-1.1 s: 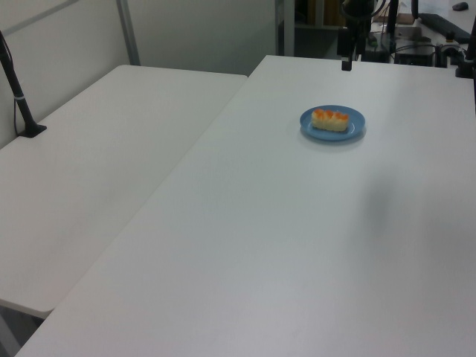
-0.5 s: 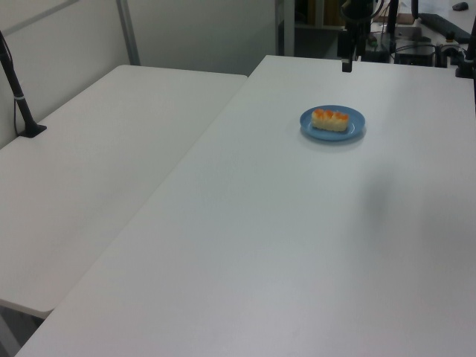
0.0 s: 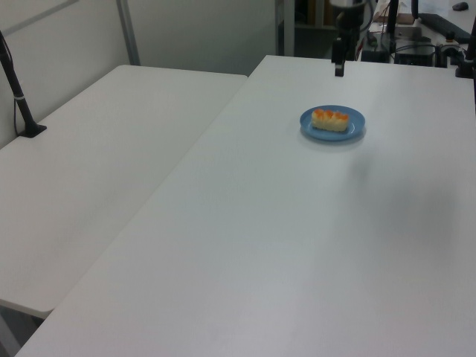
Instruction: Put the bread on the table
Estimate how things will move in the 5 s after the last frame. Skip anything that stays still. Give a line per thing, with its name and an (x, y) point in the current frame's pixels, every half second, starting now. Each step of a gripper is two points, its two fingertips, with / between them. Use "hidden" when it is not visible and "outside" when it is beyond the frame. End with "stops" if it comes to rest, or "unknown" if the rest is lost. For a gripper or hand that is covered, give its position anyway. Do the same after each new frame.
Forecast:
bread loaf with orange top: (330, 120) (330, 120) (330, 120) (330, 120) (328, 119) (323, 116) (306, 131) (298, 152) (293, 179) (289, 213) (290, 239)
gripper: (349, 63)/(339, 78) (341, 91)/(333, 106) (332, 109)/(325, 123) (333, 113)/(328, 124) (332, 116)/(328, 123) (325, 112)/(322, 118) (307, 128)/(304, 135) (300, 146)/(296, 154) (295, 169)/(290, 180) (292, 209)/(287, 221) (293, 235)/(288, 249)

